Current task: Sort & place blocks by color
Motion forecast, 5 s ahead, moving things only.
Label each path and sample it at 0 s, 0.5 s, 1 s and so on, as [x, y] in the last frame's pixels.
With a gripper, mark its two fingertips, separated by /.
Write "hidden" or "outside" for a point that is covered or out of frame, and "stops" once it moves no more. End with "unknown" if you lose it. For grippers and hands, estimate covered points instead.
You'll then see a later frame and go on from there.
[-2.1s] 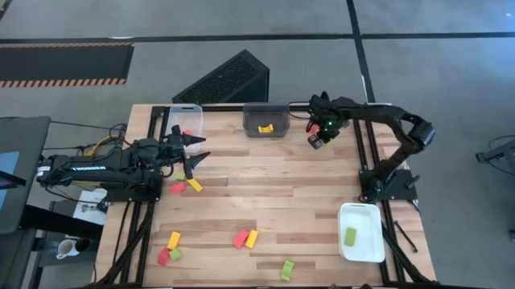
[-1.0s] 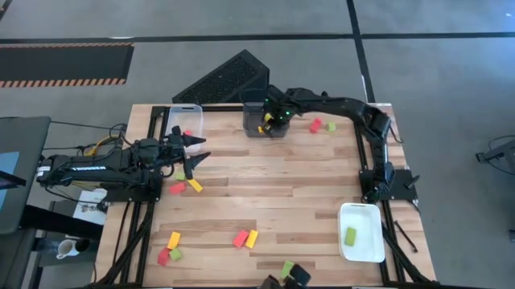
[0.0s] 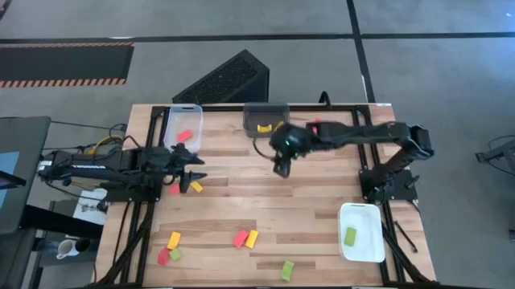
red arch block: [177, 188] [177, 188] [177, 188] [177, 188] [177, 188] [180, 187] [184, 166] [187, 132] [189, 135] [192, 138] [193, 140]
robot's left gripper: [205, 164]/[207, 175] [203, 184]/[205, 194] [177, 176]/[183, 187] [175, 179]/[180, 189] [177, 186]/[180, 195] [180, 186]/[181, 189] [198, 161]/[201, 165] [182, 125]/[186, 127] [180, 125]/[188, 128] [188, 134]/[199, 141] [203, 159]/[210, 171]
robot's right gripper: [270, 162]/[274, 151] [264, 204]/[265, 191] [265, 218]/[266, 205] [263, 219]/[265, 205] [264, 219]/[266, 206] [264, 219]/[266, 206] [262, 213]/[264, 200] [257, 198]/[260, 187] stops

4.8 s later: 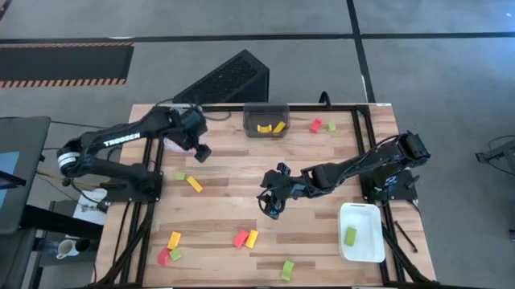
yellow block: [195, 184] [195, 184] hidden hidden hidden hidden [259, 118] [266, 111] [270, 117] stops
robot's left gripper: [198, 146]/[208, 155] [201, 182]/[203, 198] [198, 180]/[191, 195] [198, 177]/[191, 191] [196, 183]/[194, 187] [225, 168]/[224, 172] [263, 115]/[265, 117] [260, 107]/[265, 112] [224, 102]/[230, 110] [211, 135]/[213, 143] [221, 175]/[219, 186]
robot's right gripper: [257, 198]/[260, 186] [257, 198]/[260, 186] [257, 200]/[261, 188] [258, 202]/[262, 190] [260, 203]/[263, 191] [277, 206]/[281, 195] [285, 186]/[290, 175] [293, 175]/[298, 164] [302, 164]/[307, 154] [300, 157]/[308, 151] [286, 171]/[292, 164]

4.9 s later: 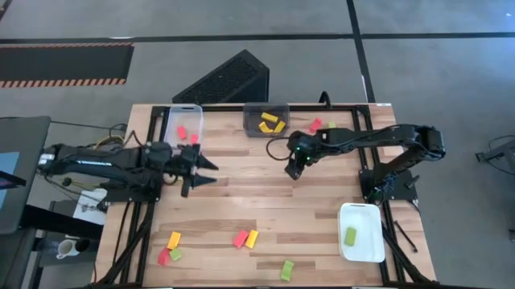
robot's left gripper: [218, 169]/[217, 179] [227, 194]/[224, 205] [229, 190]/[226, 202] [229, 191]/[225, 203] [227, 198]/[221, 210] stops
robot's right gripper: [288, 169]/[294, 161] [285, 193]/[291, 184] [291, 220]/[297, 211] [286, 256]/[296, 250] [278, 272]/[290, 268] [283, 270]/[296, 267] [285, 270]/[297, 268] [287, 267]/[300, 265] [281, 262]/[292, 260] [292, 237]/[297, 234] [288, 233]/[298, 227]

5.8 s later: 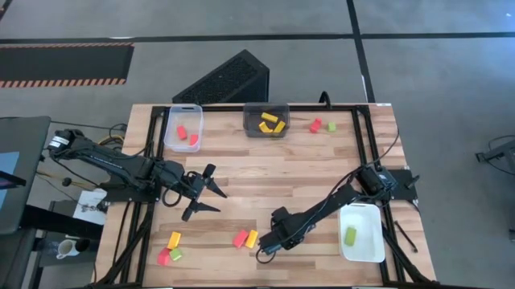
robot's left gripper: [226, 199]/[221, 211] [226, 199]/[221, 210] [227, 195]/[222, 207] [228, 187]/[226, 198] [226, 164]/[229, 173] [224, 156]/[229, 164] [225, 159]/[229, 169] [227, 165]/[230, 175] [228, 167]/[230, 178] stops
robot's right gripper: [282, 235]/[296, 228] [294, 226]/[299, 222] [337, 209]/[343, 206] [355, 214]/[361, 211] [360, 215]/[365, 211] [355, 221]/[360, 215] [353, 217]/[364, 205] [327, 160]/[340, 152] [324, 127]/[337, 124] [322, 127]/[335, 124] [319, 129]/[331, 125]

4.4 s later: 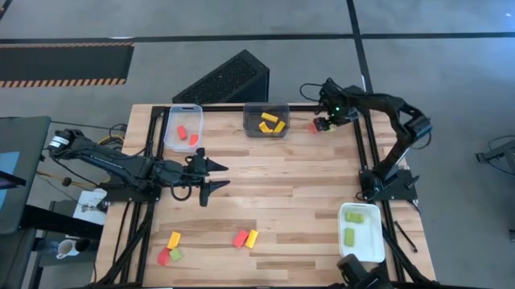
small green cube: [332, 127] [328, 127] [327, 125] hidden hidden hidden hidden hidden [368, 228] stops
red arch block: [315, 125] [307, 125] [302, 123] stops
robot's left gripper: [229, 169]/[230, 181] [229, 168]/[231, 179] [229, 169]/[231, 180] [229, 169]/[231, 180] [230, 169]/[231, 180] [230, 168]/[231, 180] [230, 163]/[232, 175] [231, 160]/[232, 171] [224, 177]/[224, 187] [204, 202]/[206, 208] [164, 233]/[172, 239]
robot's right gripper: [324, 130]/[337, 126] [319, 128]/[331, 125] [324, 129]/[332, 127] [327, 123]/[332, 121] [318, 154]/[322, 150] [329, 217]/[334, 213] [358, 239]/[364, 236] [358, 233]/[370, 225] [323, 218]/[330, 202] [305, 189]/[308, 175] [295, 190]/[298, 178]

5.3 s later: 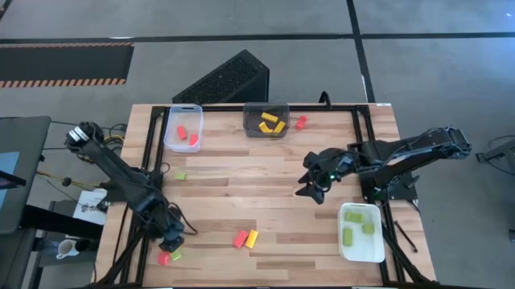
red block: [163, 257] [163, 257] [163, 257] [162, 255] hidden hidden hidden [186, 132] [188, 132] hidden [189, 132]
robot's left gripper: [156, 241]/[166, 250] [155, 251]/[166, 263] [157, 253]/[167, 266] [159, 256]/[165, 263] [155, 244]/[159, 248] [203, 180]/[207, 180] [187, 133]/[191, 134] [183, 132]/[190, 133] [188, 131]/[198, 133] [205, 182]/[213, 189] [170, 218]/[182, 223]
robot's right gripper: [295, 194]/[298, 183] [297, 196]/[299, 184] [297, 196]/[299, 184] [297, 196]/[299, 184] [297, 197]/[300, 186] [297, 196]/[299, 185] [291, 187]/[295, 176] [289, 181]/[294, 171] [290, 181]/[294, 171] [291, 188]/[295, 176] [292, 191]/[294, 178]

